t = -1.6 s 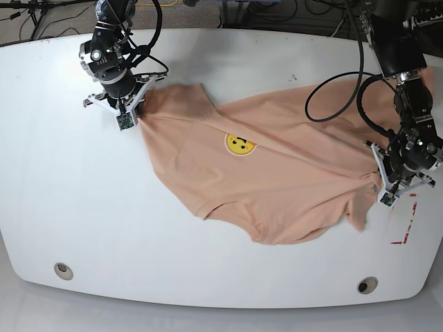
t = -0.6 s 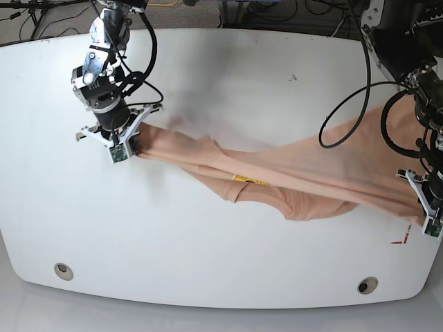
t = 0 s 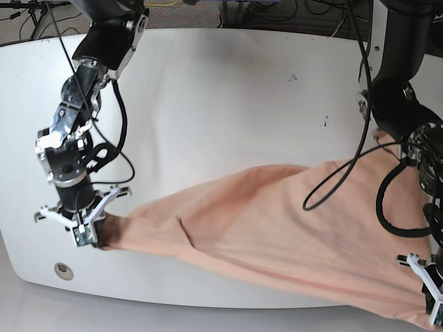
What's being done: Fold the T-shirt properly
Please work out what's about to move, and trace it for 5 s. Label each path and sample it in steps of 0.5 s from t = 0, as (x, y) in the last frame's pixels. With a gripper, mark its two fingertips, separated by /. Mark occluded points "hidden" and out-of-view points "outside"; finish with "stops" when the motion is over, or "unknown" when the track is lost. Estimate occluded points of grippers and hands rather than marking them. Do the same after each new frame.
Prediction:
peach T-shirt with emoji print: (308, 232) (288, 247) (269, 262) (249, 277) (241, 229) (239, 182) (235, 170) (232, 165) stops
robot's left gripper: (430, 310)/(429, 310) outside outside outside (406, 263)/(405, 263) (392, 159)/(391, 158) (399, 103)/(398, 102) (395, 99)/(394, 99) (398, 140)/(379, 132) (388, 152)/(365, 145) (370, 152)/(349, 147)
robot's right gripper: (96, 239)/(95, 240) (48, 321)/(47, 321) outside outside (61, 258)/(60, 258) (110, 163)/(109, 163) (125, 105)/(124, 105) (129, 92)/(129, 92) (145, 99)/(117, 110) (147, 119)/(118, 129) (128, 142)/(100, 147)

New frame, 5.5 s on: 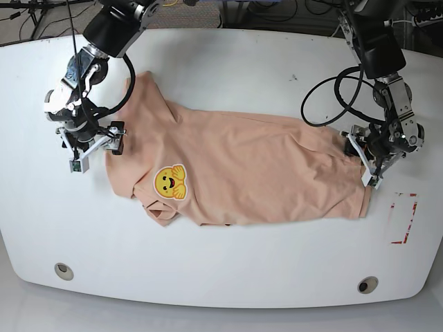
peach T-shirt with emoji print: (232, 165) (232, 165) (232, 164) (232, 163) (231, 157) (237, 167) (270, 221) (253, 268) (233, 286) (224, 293) (228, 250)
robot's left gripper: (358, 155)/(346, 151) (352, 153)/(351, 153) (352, 153)/(351, 152) (360, 142)/(358, 141) (368, 146)/(367, 146) (379, 190)/(378, 190) (405, 280)/(403, 280) outside outside outside (402, 290)/(400, 290)
robot's right gripper: (118, 153)/(93, 150) (132, 154)/(109, 150) (139, 157)/(119, 154) (129, 150)/(129, 149) (123, 127)/(122, 127) (115, 160)/(114, 160) (77, 231)/(76, 231) (53, 316)/(52, 316) outside outside (54, 257)/(54, 257)

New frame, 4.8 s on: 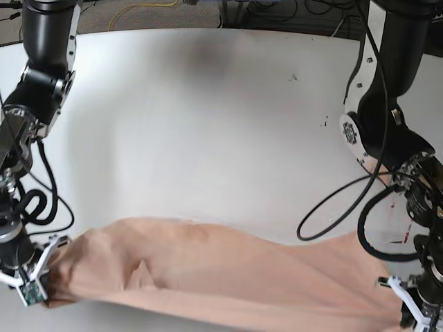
peach T-shirt with emoji print: (242, 275) (208, 212) (230, 181) (242, 159) (247, 144) (251, 136) stops
robot's left gripper: outside (389, 230)/(387, 229) (399, 160)/(397, 159) (401, 104)/(399, 103) (398, 86)/(397, 85) (413, 99)/(393, 88) (421, 147)/(400, 138) (418, 198)/(396, 191) (403, 219)/(383, 216) (394, 218)/(375, 215) (394, 211)/(377, 210)
robot's right gripper: (40, 304)/(39, 304) (68, 192)/(67, 192) (103, 131)/(103, 131) (111, 99)/(110, 100) (121, 83)/(113, 86) (129, 91)/(103, 99) (126, 148)/(101, 154) (119, 199)/(96, 200) (121, 200)/(102, 197) (142, 197)/(124, 194) (141, 194)/(131, 193)

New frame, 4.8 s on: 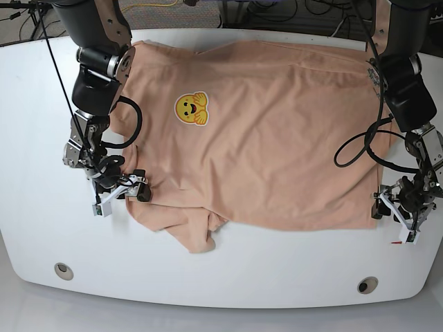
peach T-shirt with emoji print: (251, 136) (251, 136) (251, 136) (250, 134) (250, 133) (249, 135) (247, 150) (243, 219) (248, 262) (255, 297) (249, 246)
robot's left gripper: (394, 221)/(375, 218) (390, 206)/(373, 207) (381, 207)/(364, 209) (383, 203)/(365, 206) (355, 210)/(354, 210) (353, 211)/(352, 212) (375, 245)/(375, 245) (408, 301)/(408, 301) outside outside (419, 277)/(419, 277)
robot's right gripper: (146, 198)/(127, 195) (137, 191)/(135, 191) (137, 190)/(135, 189) (134, 184)/(132, 184) (133, 184)/(132, 184) (130, 183)/(129, 183) (117, 212)/(115, 213) (87, 270)/(85, 271) outside outside (64, 232)/(62, 233)

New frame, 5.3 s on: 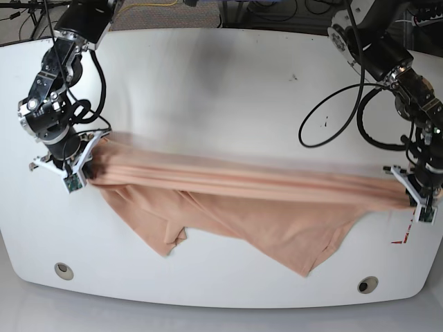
peach T-shirt with emoji print: (246, 201) (245, 175) (244, 161) (244, 154) (244, 149) (244, 144) stops
robot's left gripper: (417, 209)/(417, 209) (418, 149)/(417, 149) (407, 167)/(407, 167) (419, 141)/(418, 140) (419, 116)/(418, 115) (421, 106)/(405, 102) (417, 98)/(398, 93) (415, 99)/(396, 93) (418, 115)/(399, 111) (396, 108)/(379, 104) (392, 108)/(380, 105)
robot's right gripper: (85, 177)/(83, 178) (106, 128)/(104, 128) (118, 103)/(117, 103) (121, 89)/(120, 90) (122, 89)/(120, 89) (120, 90)/(119, 91) (119, 92)/(118, 93) (119, 95)/(117, 96) (123, 94)/(122, 95) stops

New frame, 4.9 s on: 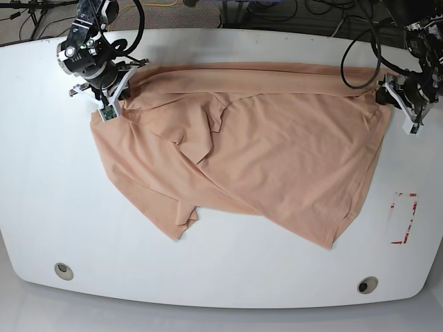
peach T-shirt with emoji print: (243, 142) (243, 142) (243, 143) (244, 147) (253, 165) (253, 210) (239, 280) (249, 304) (246, 273) (221, 203) (235, 171)
robot's left gripper: (393, 108)/(379, 105) (379, 108)/(378, 108) (386, 132)/(386, 132) (401, 147)/(400, 147) (414, 187)/(413, 187) (431, 280)/(430, 280) outside outside outside (396, 214)/(395, 214) (405, 145)/(405, 144)
robot's right gripper: (125, 97)/(124, 97) (125, 100)/(123, 100) (125, 100)/(123, 101) (125, 101)/(123, 101) (109, 135)/(107, 136) (68, 218)/(67, 218) outside outside (45, 286)/(43, 287) (94, 171)/(92, 172) (127, 110)/(125, 110)

